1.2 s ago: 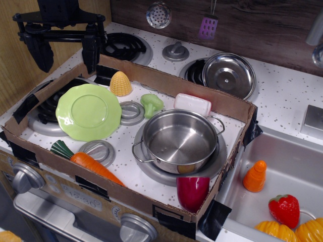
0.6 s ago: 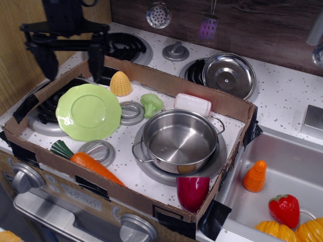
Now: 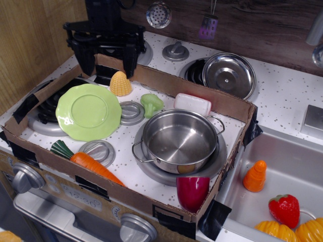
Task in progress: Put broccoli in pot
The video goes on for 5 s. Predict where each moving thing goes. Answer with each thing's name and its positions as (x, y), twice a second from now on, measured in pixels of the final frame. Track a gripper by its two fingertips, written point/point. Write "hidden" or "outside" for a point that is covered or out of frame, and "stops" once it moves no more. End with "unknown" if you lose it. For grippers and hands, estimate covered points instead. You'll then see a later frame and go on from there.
green toy broccoli: (151, 105) (151, 105) (151, 105) (151, 105) (151, 103) (151, 101) (150, 98) (142, 73) (148, 58) (162, 81) (171, 112)
black robot gripper: (89, 76)/(129, 78) (113, 82)/(148, 89) (122, 86)/(154, 96) (130, 91)/(159, 103) (132, 95)/(156, 106) (132, 99)/(150, 107) (133, 103)/(144, 109) (123, 77)/(136, 82) (126, 63)/(142, 68) (140, 89)/(158, 93) (149, 119)/(170, 122)

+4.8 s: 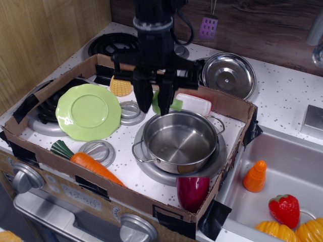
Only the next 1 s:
green toy broccoli: (166, 103) (179, 126) (188, 153)
black robot gripper: (145, 113)/(164, 115) (155, 129)/(179, 133) (148, 118)/(192, 126)

